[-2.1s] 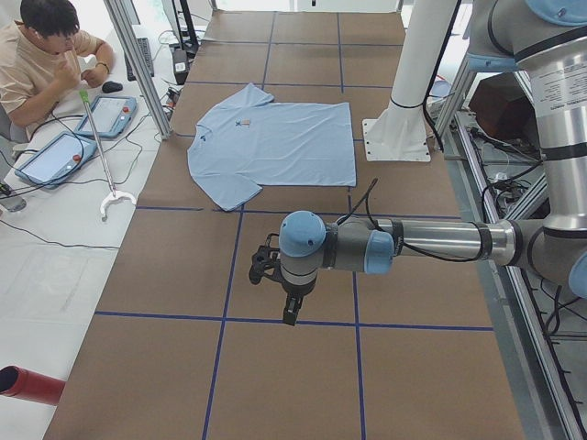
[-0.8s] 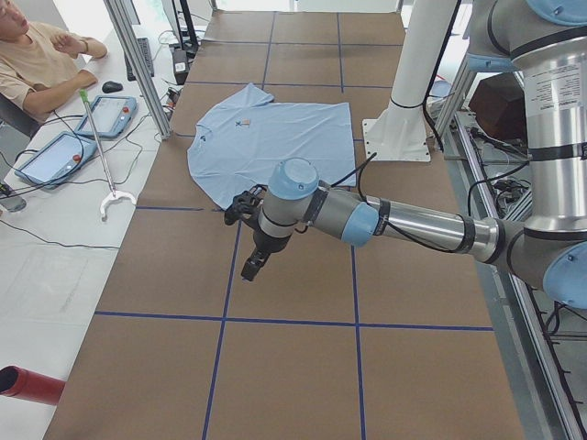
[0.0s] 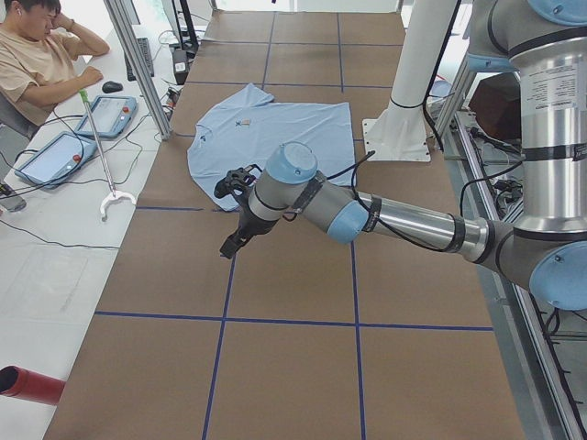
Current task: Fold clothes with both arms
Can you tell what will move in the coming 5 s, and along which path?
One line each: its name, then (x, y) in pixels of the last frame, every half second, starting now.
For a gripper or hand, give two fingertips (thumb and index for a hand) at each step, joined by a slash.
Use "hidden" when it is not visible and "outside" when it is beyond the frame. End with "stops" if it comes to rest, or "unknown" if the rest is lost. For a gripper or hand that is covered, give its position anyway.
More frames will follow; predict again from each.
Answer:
robot's left gripper: (228, 255)/(252, 234) (229, 255)/(253, 234) (229, 255)/(253, 234) (230, 255)/(253, 234) (230, 255)/(254, 234) (230, 255)/(254, 234) (230, 255)/(254, 234) (229, 254)/(253, 234) (229, 254)/(253, 234) (224, 248)/(249, 228) (212, 222)/(235, 203)
robot's right gripper: (273, 6)/(271, 1) (255, 38)/(255, 33) (246, 73)/(247, 67) (247, 83)/(247, 78) (250, 87)/(250, 83) (251, 87)/(251, 85) (244, 86)/(244, 86) (243, 100)/(243, 100) (240, 112)/(240, 112) (236, 115)/(239, 110) (230, 91)/(232, 80)

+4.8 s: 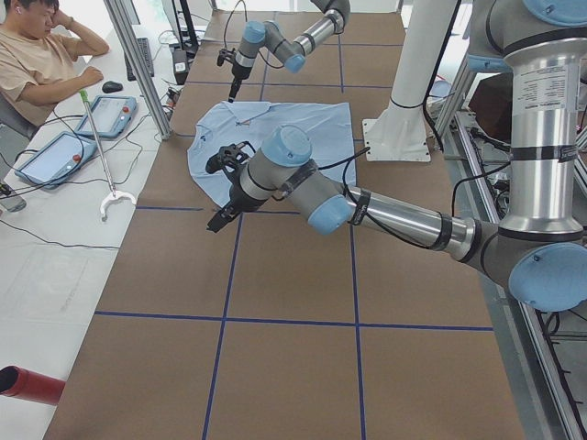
robot's left gripper: (214, 229)/(239, 210) (205, 215)/(225, 196) (211, 209)/(220, 192) (218, 210)/(220, 200) (219, 212)/(221, 202) (221, 208)/(221, 206) (222, 189)/(222, 189) (231, 162)/(231, 162) (234, 156)/(234, 156) (233, 156)/(234, 153) (238, 152)/(243, 137)
robot's right gripper: (231, 103)/(235, 93) (234, 61)/(234, 51) (243, 35)/(241, 28) (246, 33)/(243, 25) (246, 33)/(243, 25) (245, 33)/(243, 25) (246, 33)/(243, 25) (246, 33)/(243, 25) (246, 33)/(243, 25) (246, 34)/(244, 27) (259, 45)/(260, 38)

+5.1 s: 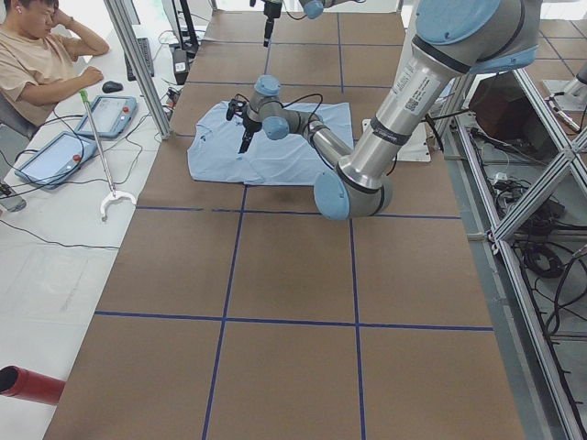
hand on the left: (94, 69)/(102, 78) (94, 69)/(102, 78) (94, 69)/(102, 78) (94, 69)/(102, 78) (94, 69)/(102, 78) (94, 69)/(102, 78) (94, 69)/(102, 78) (94, 69)/(101, 78) (86, 73)/(92, 82) (78, 77)/(83, 85) (75, 79)/(80, 86)
hand on the right: (52, 24)/(50, 16) (52, 24)/(50, 16) (52, 24)/(50, 16) (52, 24)/(50, 16) (52, 24)/(50, 16) (52, 24)/(50, 16) (51, 23)/(49, 16) (50, 23)/(47, 15) (46, 29)/(43, 22) (43, 34)/(39, 29) (34, 36)/(28, 28)
robot's left gripper: (242, 152)/(247, 136) (269, 147)/(274, 129) (304, 159)/(307, 139) (336, 178)/(336, 159) (352, 188)/(349, 174) (356, 186)/(354, 176) (355, 182)/(354, 178) (354, 170)/(354, 170) (354, 164)/(354, 164) stops
robot's right gripper: (266, 48)/(267, 42) (298, 71)/(304, 66) (327, 84)/(334, 80) (332, 86)/(339, 82) (331, 86)/(338, 82) (331, 86)/(338, 82) (331, 86)/(338, 82) (337, 92)/(344, 88) (344, 101)/(350, 96) (344, 105)/(350, 100) (344, 106)/(349, 102)

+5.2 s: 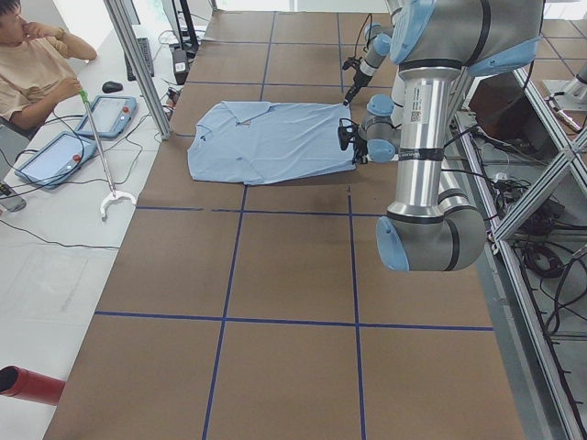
hand on the right: (28, 36)/(20, 25) (40, 34)/(35, 27) (44, 32)/(39, 27) (35, 29)/(26, 22) (29, 27)/(18, 19) stops
robot's left gripper: (354, 162)/(354, 161) (354, 162)/(354, 161) (354, 161)/(354, 161) (355, 157)/(355, 157) (367, 130)/(367, 130) (354, 121)/(354, 120) (297, 123)/(297, 123) (263, 134)/(263, 134) (239, 153)/(239, 153) (225, 165)/(225, 165) (220, 172)/(220, 172)
robot's right gripper: (344, 106)/(348, 103) (344, 106)/(347, 104) (344, 105)/(345, 105) (343, 99)/(343, 99) (355, 74)/(355, 74) (345, 60)/(345, 60) (311, 56)/(311, 56) (276, 61)/(276, 61) (250, 79)/(250, 79) (241, 89)/(241, 89) (240, 90)/(241, 90)

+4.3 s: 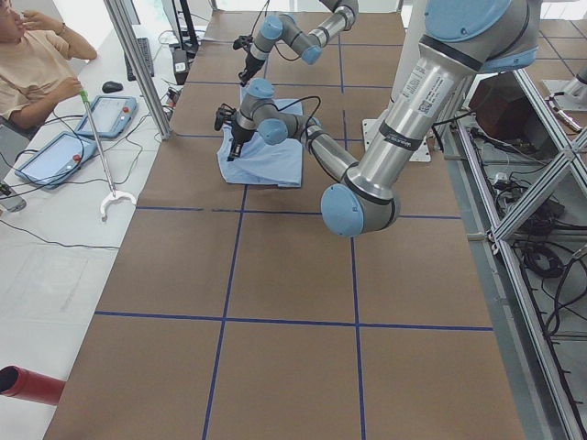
light blue t-shirt: (263, 145) (260, 145) (258, 146) (258, 146) (258, 146) (258, 146) (258, 146) (258, 146) (258, 146) (249, 153) (237, 162)
hand on the right: (27, 25)/(19, 17) (29, 24)/(20, 17) (30, 23)/(22, 17) (33, 24)/(29, 18) stops
robot's left gripper: (231, 159)/(231, 159) (222, 170)/(222, 170) (219, 173)/(220, 171) (230, 174)/(235, 161) (263, 187)/(268, 169) (283, 189)/(284, 179) (285, 189)/(286, 182) (289, 188)/(289, 183) (289, 185)/(290, 184) (266, 194)/(266, 194) (202, 203)/(203, 203)

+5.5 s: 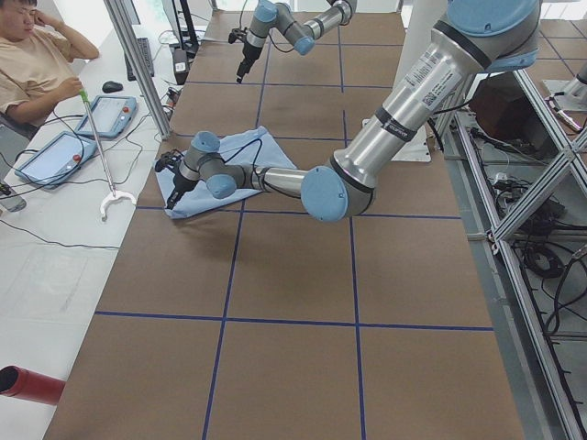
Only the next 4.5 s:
light blue t-shirt: (225, 172) (223, 174) (223, 174) (223, 174) (223, 174) (223, 174) (228, 170) (234, 165) (246, 151) (257, 138)
robot's left gripper: (170, 208)/(173, 204) (171, 203)/(183, 189) (176, 201)/(190, 184) (178, 203)/(191, 185) (179, 205)/(192, 188) (179, 205)/(192, 188) (180, 206)/(193, 188) (181, 205)/(194, 187) stops
robot's right gripper: (239, 83)/(246, 75) (229, 97)/(237, 89) (219, 126)/(227, 117) (224, 139)/(230, 131) (226, 140)/(231, 134) (228, 141)/(232, 136) (230, 138)/(230, 138) (246, 127)/(246, 127) (273, 112)/(273, 112) (283, 109)/(284, 106)

